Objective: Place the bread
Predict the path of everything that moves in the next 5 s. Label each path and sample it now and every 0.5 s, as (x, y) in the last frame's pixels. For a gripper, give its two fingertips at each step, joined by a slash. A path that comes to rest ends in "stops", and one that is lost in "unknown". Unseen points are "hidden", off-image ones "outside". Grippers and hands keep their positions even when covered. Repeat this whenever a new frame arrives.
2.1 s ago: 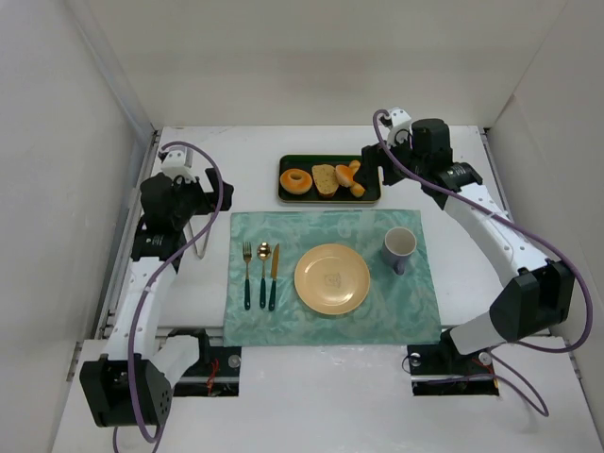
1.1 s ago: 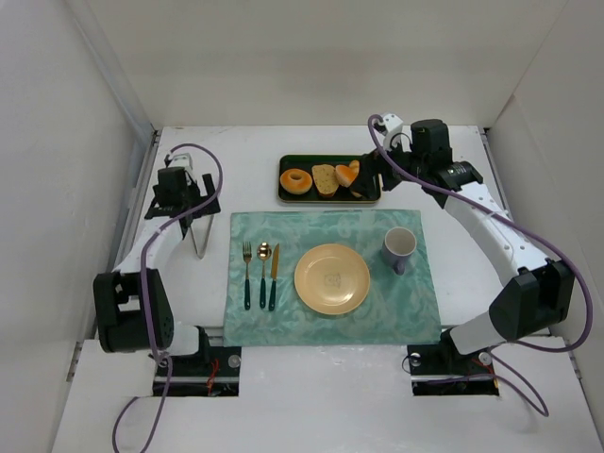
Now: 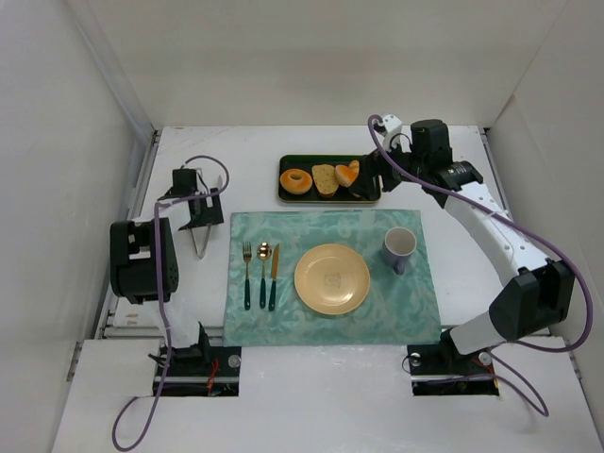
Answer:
metal tongs: (201, 214) (201, 213) (202, 203) (231, 184) (281, 171) (308, 169) (294, 170) (273, 178) (267, 180) (268, 183) (270, 184)
robot's left gripper: (187, 226)/(217, 221) (197, 224)/(210, 222) (199, 213)/(209, 211) (218, 183)/(228, 182) (277, 180)/(286, 180) (306, 173)/(316, 174) (286, 178)/(297, 179) (263, 179)/(276, 181) (254, 182)/(268, 184) (259, 187)/(272, 190) (260, 186)/(274, 189)
robot's right gripper: (350, 188)/(372, 171) (350, 188)/(372, 170) (350, 188)/(372, 170) (351, 187)/(373, 170) (365, 172)/(393, 153) (374, 161)/(406, 144) stops

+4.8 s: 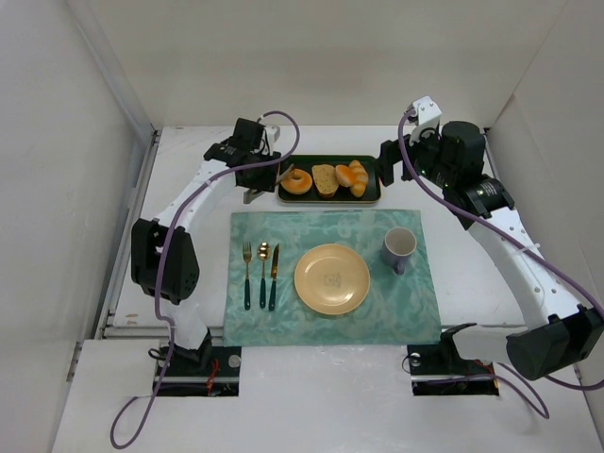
metal tongs: (270, 183) (271, 185) (271, 185) (272, 186) (272, 186) (270, 187) (270, 187) (270, 184) (267, 177) (273, 188) (300, 254)
bagel: (296, 181) (296, 181) (296, 181) (296, 181) (296, 181) (296, 181) (296, 180) (295, 180) (294, 173) (308, 180) (340, 248)
robot's left gripper: (260, 186)/(274, 189) (261, 186)/(275, 189) (259, 187)/(273, 190) (261, 188)/(275, 191) (261, 188)/(275, 191) (263, 190)/(273, 191) (265, 191)/(272, 192) (265, 189)/(272, 190) (262, 180)/(269, 181) (271, 189)/(278, 192) (295, 262)/(302, 266)

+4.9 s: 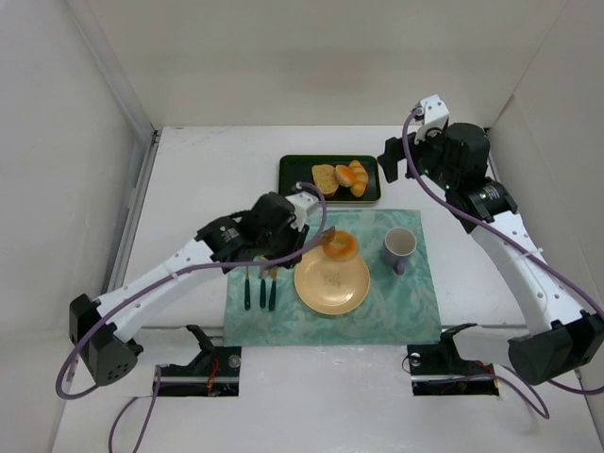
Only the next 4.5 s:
metal tongs: (298, 252) (310, 270) (311, 275) (306, 270) (280, 224) (234, 203) (197, 197) (200, 202) (202, 207) (203, 211)
bagel: (340, 245) (346, 266) stops
robot's left gripper: (294, 254)/(301, 258) (305, 273)/(311, 277) (302, 274)/(312, 280) (298, 270)/(311, 277) (282, 236)/(296, 241) (204, 192)/(219, 192) (192, 199)/(204, 199) (195, 212)/(210, 212) (195, 216)/(215, 216) (191, 222)/(218, 220)

